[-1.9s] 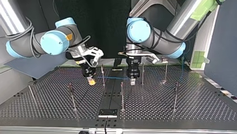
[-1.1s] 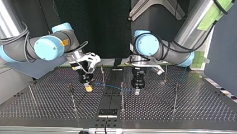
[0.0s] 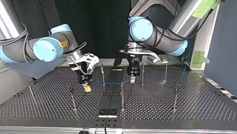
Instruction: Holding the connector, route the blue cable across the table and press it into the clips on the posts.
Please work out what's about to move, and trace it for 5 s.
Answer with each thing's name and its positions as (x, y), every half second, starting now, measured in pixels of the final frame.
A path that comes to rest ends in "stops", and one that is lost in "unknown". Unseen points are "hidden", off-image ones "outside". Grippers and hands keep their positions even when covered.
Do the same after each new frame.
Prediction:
robot's left gripper: (132, 81) (132, 86) (134, 88) (134, 79) (133, 81) (134, 85) (140, 96) (137, 100) (141, 96) (143, 95) (141, 89)
robot's right gripper: (90, 86) (90, 85) (90, 86) (91, 85) (90, 86) (90, 86) (86, 87) stops

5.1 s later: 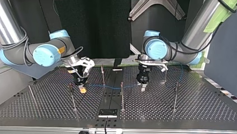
robot's left gripper: (141, 87) (137, 74) (130, 73) (122, 73) (107, 71) (101, 76) (108, 83) (108, 86) (109, 94) (109, 94) (110, 92)

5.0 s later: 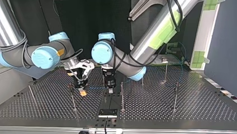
blue cable: (146, 74) (146, 74) (145, 73) (144, 72) (144, 71) (143, 71) (143, 71) (142, 72) stops
robot's left gripper: (110, 92) (113, 85) (110, 78) (110, 70) (112, 63) (111, 59) (110, 60) (108, 65) (112, 75) (113, 78) (114, 77)
robot's right gripper: (86, 90) (87, 84) (89, 75) (89, 69) (89, 65) (87, 63) (85, 65) (84, 65) (81, 66) (77, 70) (80, 73)

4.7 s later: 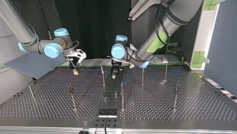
robot's left gripper: (113, 77) (114, 76) (111, 72) (106, 64) (95, 60) (88, 57) (87, 64) (90, 67) (89, 71) (90, 72) (91, 72)

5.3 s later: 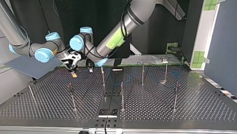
blue cable: (138, 73) (135, 73) (131, 74) (126, 75) (121, 76) stops
robot's left gripper: (91, 71) (89, 70) (87, 72) (81, 75) (79, 79) (82, 84) stops
robot's right gripper: (77, 73) (75, 75) (70, 80) (59, 82) (43, 86) stops

